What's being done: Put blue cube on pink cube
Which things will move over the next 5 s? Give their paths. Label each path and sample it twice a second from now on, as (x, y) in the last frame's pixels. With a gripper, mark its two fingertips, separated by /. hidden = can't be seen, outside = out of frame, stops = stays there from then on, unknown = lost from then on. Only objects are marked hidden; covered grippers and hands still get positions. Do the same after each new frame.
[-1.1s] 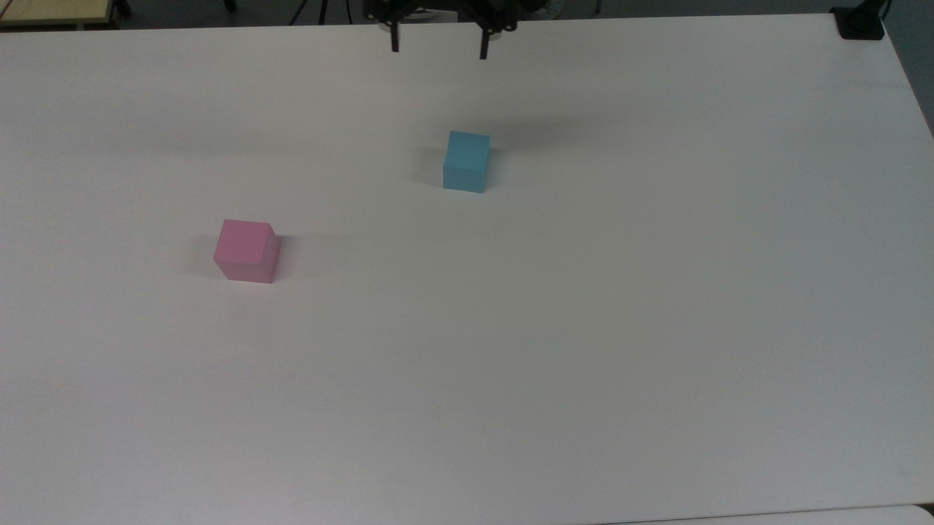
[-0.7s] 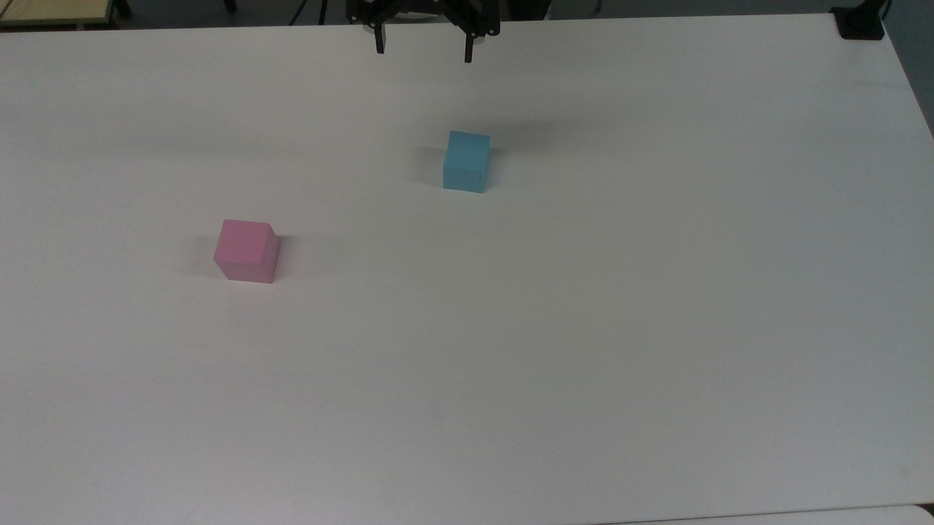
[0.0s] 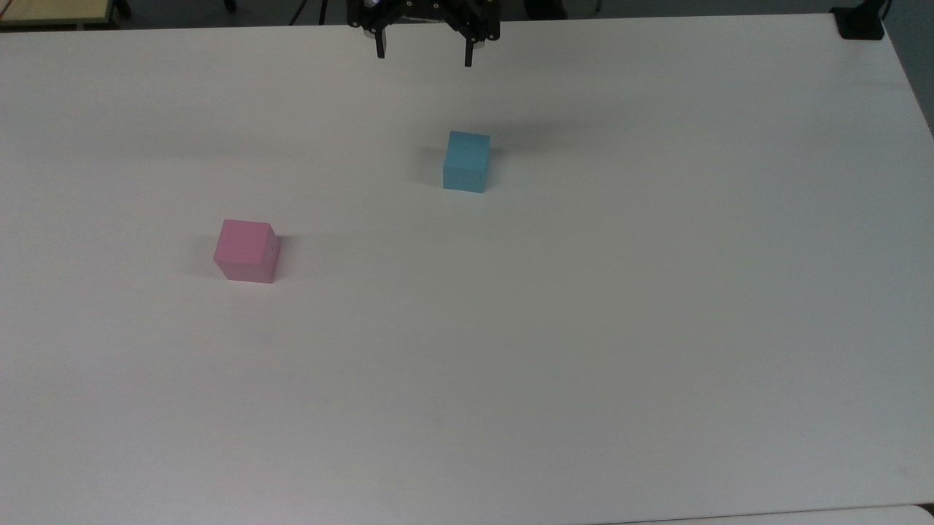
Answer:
blue cube: (467, 162) (467, 162) (467, 162) (470, 162) (473, 162) (470, 163) (465, 163) (459, 161) (454, 129) (403, 117) (306, 153)
black two-finger gripper: (381, 58)/(468, 67) (390, 107)/(469, 114) (422, 144)/(490, 147) (432, 154)/(496, 156) (439, 160)/(500, 160) (435, 159)/(495, 162) (422, 160)/(487, 169) (436, 163)/(480, 169) (432, 130)/(475, 137) (375, 113)/(423, 124) (273, 145)/(324, 161)

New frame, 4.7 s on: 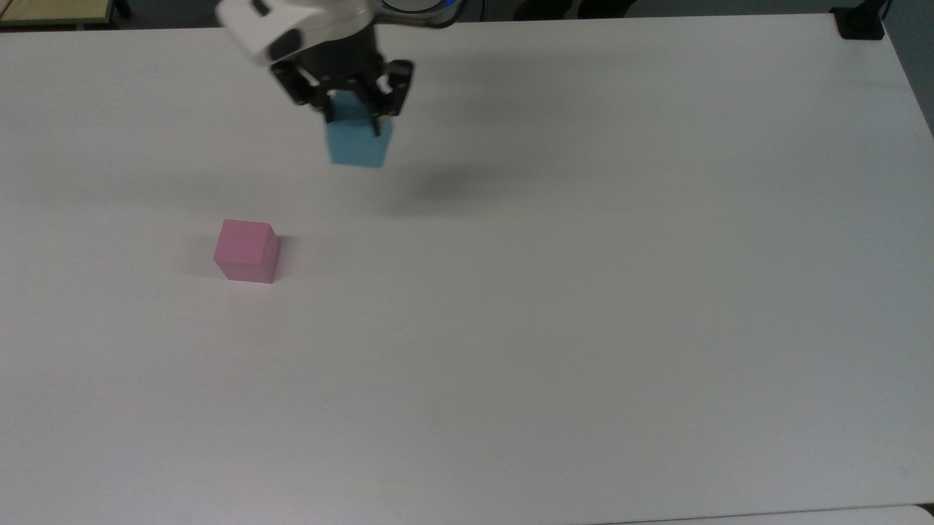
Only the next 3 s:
blue cube: (359, 128) (258, 175) (251, 197) (229, 214) (236, 217) (234, 226) (235, 229)
black two-finger gripper: (328, 122)/(378, 136) (223, 165)/(276, 184) (217, 188)/(267, 204) (196, 206)/(244, 223) (206, 210)/(251, 225) (201, 219)/(248, 233) (169, 209)/(247, 227)

